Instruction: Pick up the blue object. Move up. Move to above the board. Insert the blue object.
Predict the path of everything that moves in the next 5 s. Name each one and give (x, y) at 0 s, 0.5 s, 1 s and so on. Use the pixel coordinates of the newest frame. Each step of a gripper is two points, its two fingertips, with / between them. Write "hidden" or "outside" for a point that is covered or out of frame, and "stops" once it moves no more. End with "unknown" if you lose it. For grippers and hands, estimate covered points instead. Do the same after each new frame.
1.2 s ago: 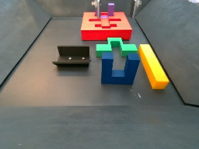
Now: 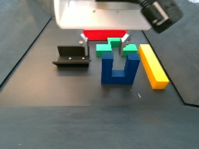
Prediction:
blue U-shaped block: (120, 69) (119, 69) (118, 69) (118, 69) (119, 68) (119, 62) (120, 54) (127, 14) (129, 0) hidden hidden
gripper: (88, 52)/(119, 53) (90, 60)/(119, 61) (96, 64)/(113, 64) (98, 65)/(111, 65) (99, 64)/(111, 64) (100, 63)/(112, 63) (99, 49)/(112, 49) outside outside outside outside

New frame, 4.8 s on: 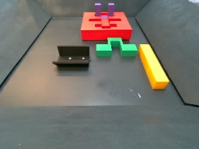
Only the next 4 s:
blue U-shaped block: hidden hidden hidden (104, 1) (104, 5) (105, 10) (105, 14) (107, 14) (107, 15)
gripper: outside outside outside outside (90, 2)/(99, 2) (91, 9)/(100, 9) (92, 10)/(100, 9) (92, 10)/(101, 10) (95, 11)/(103, 11)

